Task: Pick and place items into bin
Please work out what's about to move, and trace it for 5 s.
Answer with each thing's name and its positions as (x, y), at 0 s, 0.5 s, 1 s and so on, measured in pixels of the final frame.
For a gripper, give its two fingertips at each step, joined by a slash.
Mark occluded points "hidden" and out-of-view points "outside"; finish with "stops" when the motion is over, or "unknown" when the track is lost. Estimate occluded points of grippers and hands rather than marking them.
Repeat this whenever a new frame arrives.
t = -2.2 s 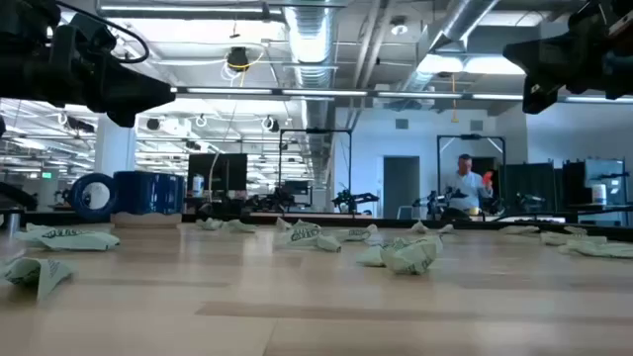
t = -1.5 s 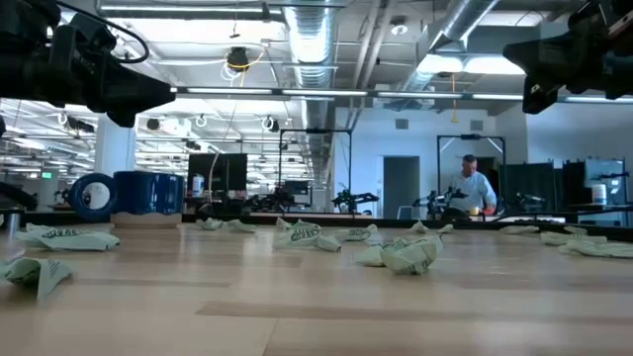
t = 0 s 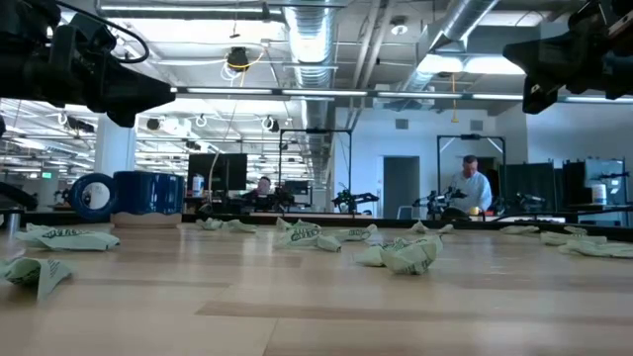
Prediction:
robot's right gripper: (504, 54)/(504, 54) (504, 54)/(504, 54) (504, 54)/(504, 54) (504, 54)/(504, 54) (505, 43)/(505, 43) (509, 27)/(509, 27) (508, 32)/(508, 32) (508, 33)/(508, 33) (509, 20)/(509, 20) outside (479, 37)/(479, 37)

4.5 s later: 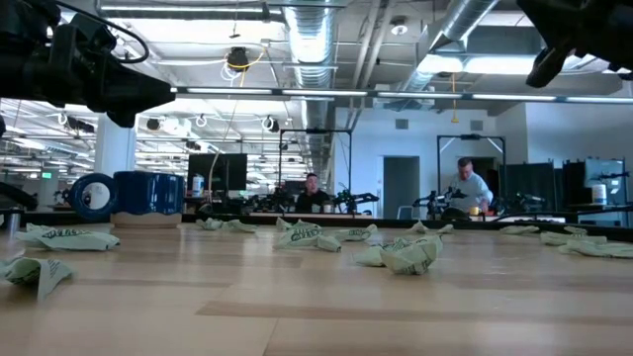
clear plastic container: hidden hidden hidden hidden hidden hidden (575, 216) (498, 216) (421, 216) (378, 216) (369, 216)
crumpled green paper: (354, 234) (354, 234) (354, 234) (354, 234) (354, 234) (354, 234) (353, 234) (351, 234) (348, 234) (340, 234) (338, 233)
robot's left gripper: (174, 96)/(170, 89) (174, 96)/(170, 87) (174, 95)/(171, 87) (176, 88)/(173, 80) (176, 84)/(173, 75) (176, 89)/(173, 80) (175, 95)/(172, 85) stops
robot's right gripper: outside (479, 37)/(479, 37) (589, 68)/(589, 68) outside outside outside (526, 249)/(526, 249) (423, 233)/(423, 233) (364, 195)/(364, 195) (373, 211)/(373, 211) (344, 210)/(344, 210)

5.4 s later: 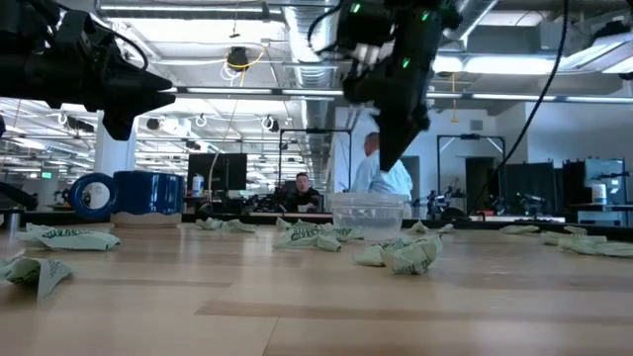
crumpled green paper: (572, 239) (572, 239) (572, 239) (572, 239) (572, 239) (566, 237) (558, 234) (549, 230) (480, 208) (396, 182) (372, 211)
robot's right gripper: (386, 169)/(386, 169) (473, 114)/(473, 114) (591, 150)/(591, 150) (568, 181)/(571, 182) (564, 217)/(573, 217) (559, 224)/(567, 224) (570, 254)/(574, 249) (549, 236)/(549, 236) (450, 171)/(450, 171) (382, 184)/(382, 184) (370, 177)/(375, 181)

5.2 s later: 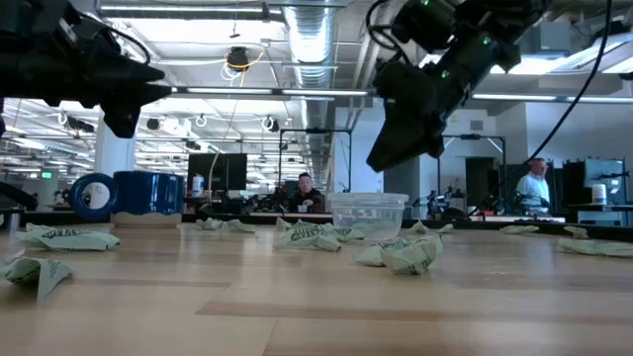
crumpled green paper: (75, 239) (75, 239) (75, 239) (75, 239) (77, 239) (83, 239) (85, 238) (84, 238) (220, 155) (339, 101) (368, 166)
robot's left gripper: (168, 89)/(162, 76) (140, 53)/(125, 36) (148, 49)/(130, 33) (100, 137)/(73, 124) (71, 235)/(45, 234) (88, 238)/(65, 240) (87, 241)/(64, 247) (94, 255)/(75, 261) (164, 203)/(163, 204) (348, 93)/(348, 93) (366, 173)/(366, 173)
robot's right gripper: (370, 162)/(375, 168) (430, 124)/(434, 127) (476, 121)/(481, 122) (488, 128)/(492, 129) stops

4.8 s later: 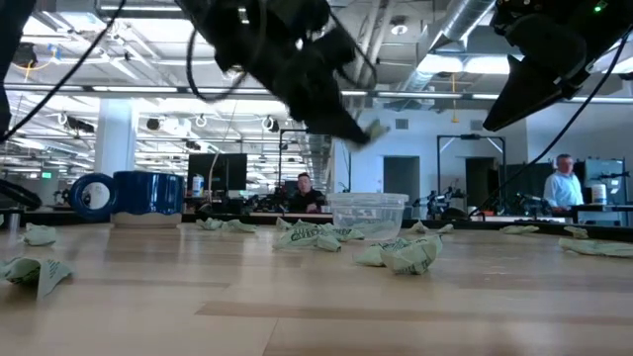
crumpled green paper: (367, 135) (370, 211) (371, 226) stops
crumpled green paper: (599, 248) (599, 248) (599, 248) (599, 248) (599, 248) (599, 248) (599, 248) (576, 240) (475, 179) (394, 163) (375, 215)
robot's left gripper: (368, 143)/(368, 143) (364, 179)/(364, 179) (347, 174)/(347, 171) (251, 149)/(244, 143) (234, 106)/(226, 96) (225, 85)/(217, 78) (214, 70)/(207, 62) stops
robot's right gripper: (487, 128)/(491, 128) (487, 128)/(492, 129) (504, 139)/(507, 141) (580, 172)/(582, 175) (603, 204)/(608, 207) (604, 216)/(608, 222) (616, 260)/(618, 259) (588, 249)/(588, 249) (482, 183)/(482, 183) (384, 158)/(385, 158) (380, 182)/(384, 184)

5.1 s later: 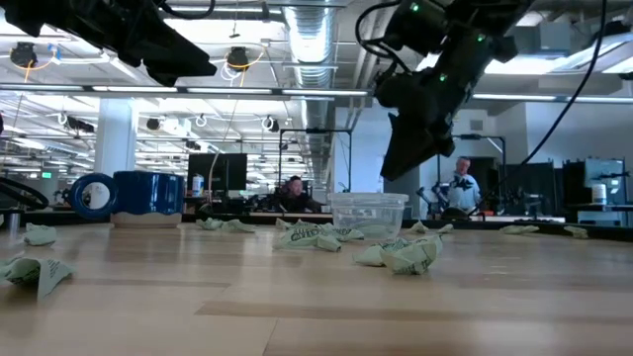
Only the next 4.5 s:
crumpled green paper: hidden hidden hidden hidden hidden hidden hidden hidden (404, 162) (387, 178)
robot's right gripper: (385, 176)/(389, 179) (617, 177)/(617, 176) outside outside outside outside outside outside (473, 173)/(472, 172) (377, 169)/(378, 169)

